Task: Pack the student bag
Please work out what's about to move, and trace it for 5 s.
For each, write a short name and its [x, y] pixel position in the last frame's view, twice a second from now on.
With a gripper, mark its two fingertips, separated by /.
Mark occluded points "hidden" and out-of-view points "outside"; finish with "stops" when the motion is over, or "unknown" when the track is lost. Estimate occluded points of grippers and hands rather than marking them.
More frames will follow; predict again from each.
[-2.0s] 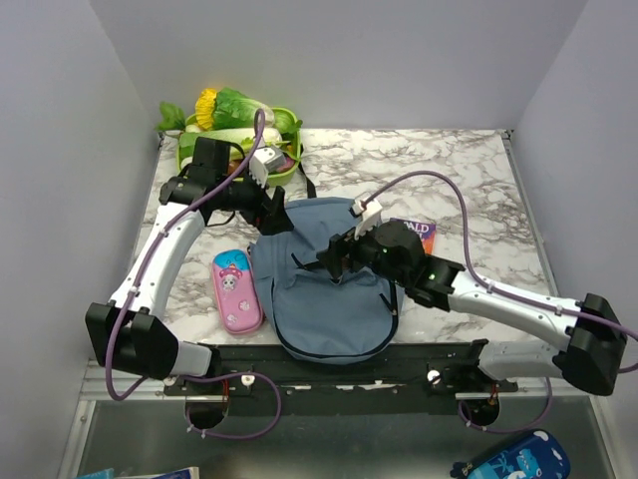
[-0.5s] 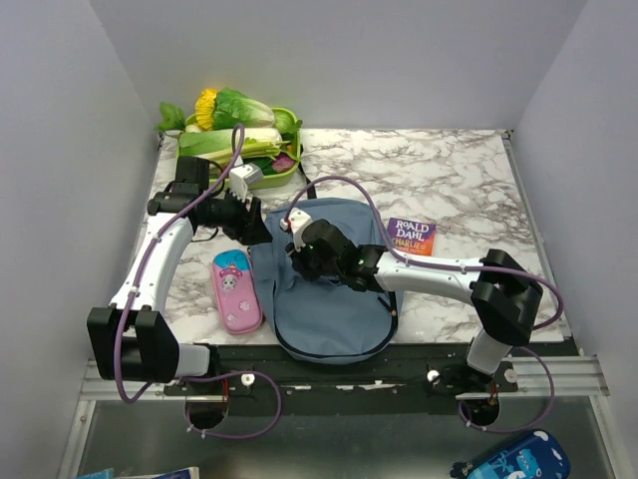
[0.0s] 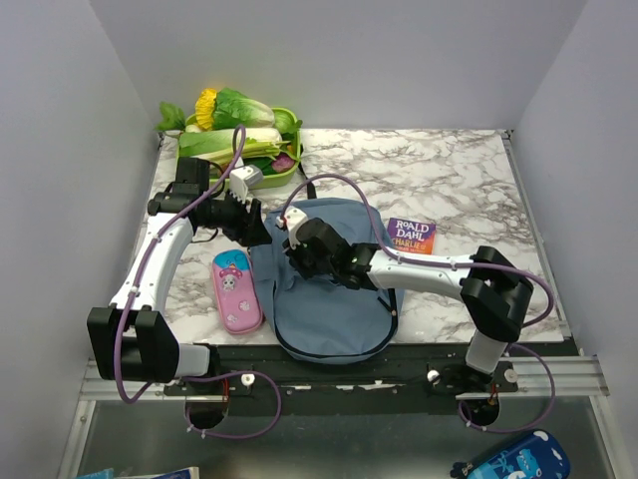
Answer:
blue backpack: [326, 279] [326, 279] [327, 279] [329, 279] [339, 279] [343, 279] [344, 275] [342, 273] [336, 272] [332, 270] [327, 269]
robot's left gripper: [260, 229]/[272, 239] [260, 230]/[272, 240] [279, 247]/[291, 265] [287, 252]/[298, 275] [297, 261]/[305, 286] [302, 252]/[310, 276] [308, 262]/[309, 263] [302, 258]/[302, 258] [298, 257]/[298, 257] [292, 249]/[292, 249] [291, 227]/[298, 236]
robot's right gripper: [290, 263]/[292, 261] [289, 262]/[294, 258] [293, 254]/[293, 254] [309, 265]/[309, 265] [321, 244]/[321, 244] [315, 246]/[315, 246] [317, 245]/[317, 245] [333, 245]/[333, 245] [360, 250]/[360, 250] [386, 254]/[386, 254] [381, 249]/[395, 245]

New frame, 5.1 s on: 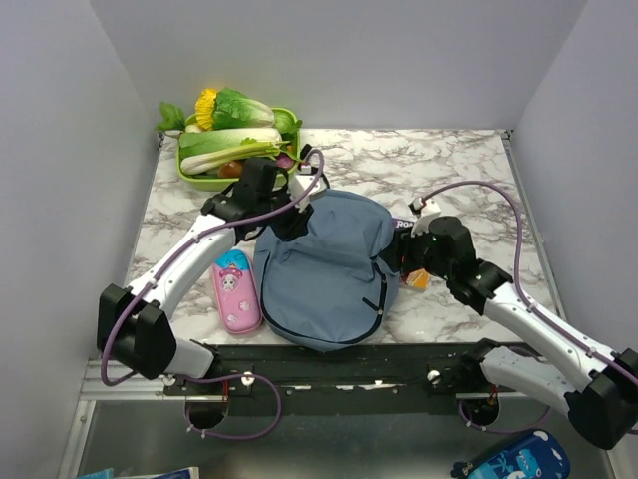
robot's left gripper: [301, 223]/[307, 232] [328, 248]/[331, 260] [330, 252]/[331, 261] [329, 253]/[331, 262] [329, 253]/[331, 261] [335, 232]/[338, 237] [333, 238]/[336, 252] [349, 289]/[346, 306] [357, 291]/[352, 305] [361, 295]/[356, 310] [359, 303]/[358, 305]
robot's right gripper: [379, 254]/[394, 249] [359, 290]/[369, 283] [359, 313]/[370, 306] [363, 304]/[376, 297] [368, 309]/[373, 306] [356, 297]/[356, 297] [358, 276]/[373, 271] [384, 269]/[405, 273] [384, 275]/[404, 280] [397, 270]/[415, 279] [396, 270]/[414, 279]

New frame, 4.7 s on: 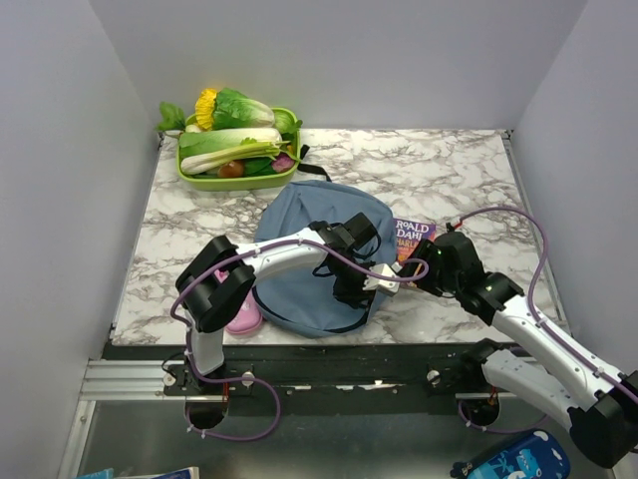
robot's left gripper: [361, 298]/[358, 308] [357, 304]/[357, 304] [369, 275]/[369, 275] [359, 287]/[357, 293] [361, 293]/[355, 304] [365, 291]/[355, 306] [366, 301]/[358, 311] [358, 309]/[357, 311] [363, 295]/[363, 295] [361, 286]/[361, 286] [370, 279]/[370, 279]
robot's right gripper: [396, 270]/[414, 279] [395, 271]/[413, 281] [378, 276]/[396, 286] [386, 280]/[405, 290] [394, 276]/[415, 287] [395, 279]/[415, 290] [396, 277]/[416, 289] [396, 277]/[416, 288] [393, 277]/[414, 289] [377, 273]/[394, 286] [371, 276]/[382, 283]

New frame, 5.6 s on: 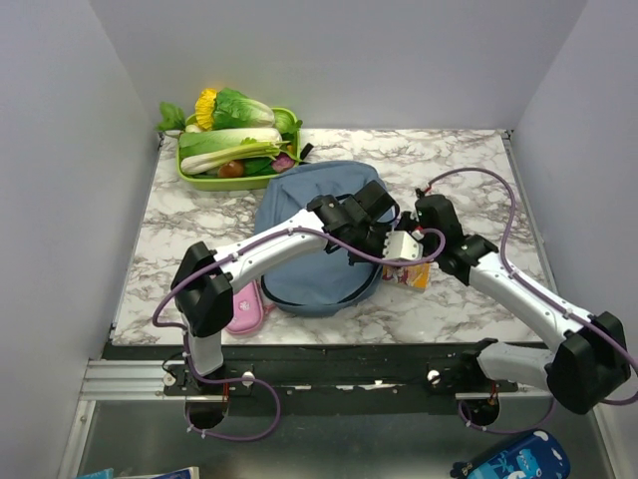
robot's left gripper: [374, 262]/[374, 262] [358, 268]/[358, 268] [340, 283]/[340, 283] [334, 287]/[334, 287] [336, 285]/[336, 285] [335, 285]/[335, 285] [335, 285]/[335, 285] [333, 286]/[333, 286] [286, 283]/[286, 283] [260, 249]/[263, 254] [317, 256]/[318, 287]
robot's right gripper: [382, 246]/[382, 246] [395, 238]/[395, 238] [401, 218]/[401, 218] [396, 213]/[413, 221] [365, 256]/[383, 266] [368, 263]/[387, 273] [356, 274]/[375, 284] [367, 268]/[367, 268] [385, 270]/[385, 270] stops

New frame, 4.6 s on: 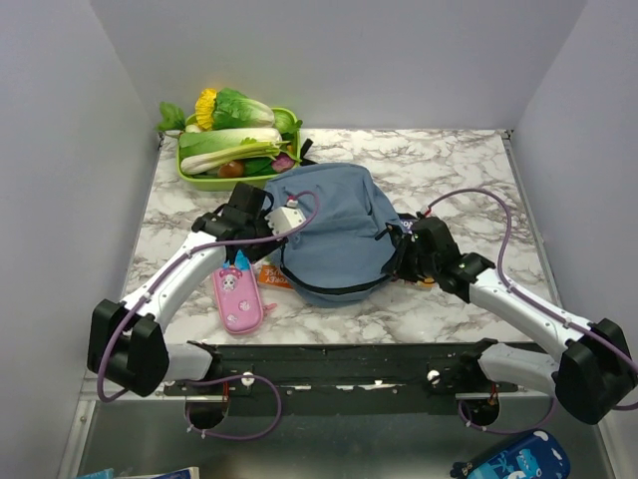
Roald Dahl paperback book: [412, 252] [412, 252] [412, 252] [412, 252] [412, 252] [412, 252] [412, 252] [400, 249] stops
robot's left gripper: [259, 241]/[265, 254] [321, 260]/[321, 294] [335, 265]/[334, 298] [334, 266]/[335, 283] [334, 258]/[334, 258] [312, 234]/[312, 234] [312, 240]/[312, 240] [312, 245]/[312, 245] [311, 244]/[311, 244] [313, 238]/[313, 238] [313, 238]/[313, 238]
robot's right gripper: [384, 268]/[389, 269] [383, 267]/[389, 268] [382, 270]/[387, 272] [384, 275]/[389, 277] [382, 275]/[393, 279] [409, 236]/[435, 250] [420, 250]/[443, 264] [420, 252]/[420, 252] [421, 238]/[421, 238] [415, 230]/[432, 240] [410, 219]/[427, 228]

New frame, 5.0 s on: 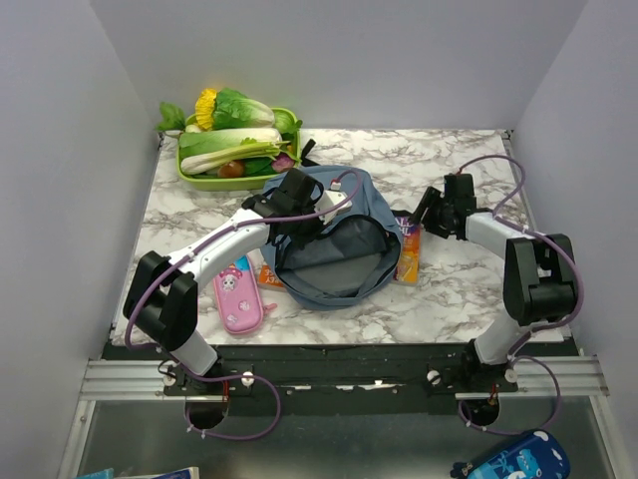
blue backpack: [332, 237] [332, 237] [330, 237] [325, 239] [320, 241] [316, 241] [313, 242] [313, 243] [317, 240] stops
Roald Dahl paperback book: [396, 249] [395, 249] [392, 249] [385, 252] [378, 256] [370, 259] [367, 261] [382, 256] [404, 247] [398, 244] [378, 276]
pink pencil case: [236, 291] [236, 291] [236, 291] [232, 295] [225, 298] [218, 301] [213, 302] stops
orange Treehouse book: [286, 259] [286, 259] [286, 259] [280, 260] [272, 262] [265, 262] [260, 262] stops
robot's left gripper: [313, 238]/[313, 238] [313, 238]/[313, 238] [312, 241]/[312, 241] [311, 242]/[311, 242] [310, 242]/[310, 242] [310, 243]/[310, 243] [308, 243]/[308, 243] [308, 235]/[308, 235] [310, 200]/[310, 200] [317, 197]/[317, 197] [327, 199]/[327, 199]
robot's right gripper: [410, 220]/[427, 228] [403, 223]/[418, 230] [398, 221]/[411, 227] [397, 226]/[404, 229] [395, 235]/[395, 235] [383, 233]/[386, 234] [381, 240]/[381, 240] [399, 230]/[399, 230] [423, 201]/[423, 201] [417, 216]/[417, 216] [392, 252]/[392, 252]

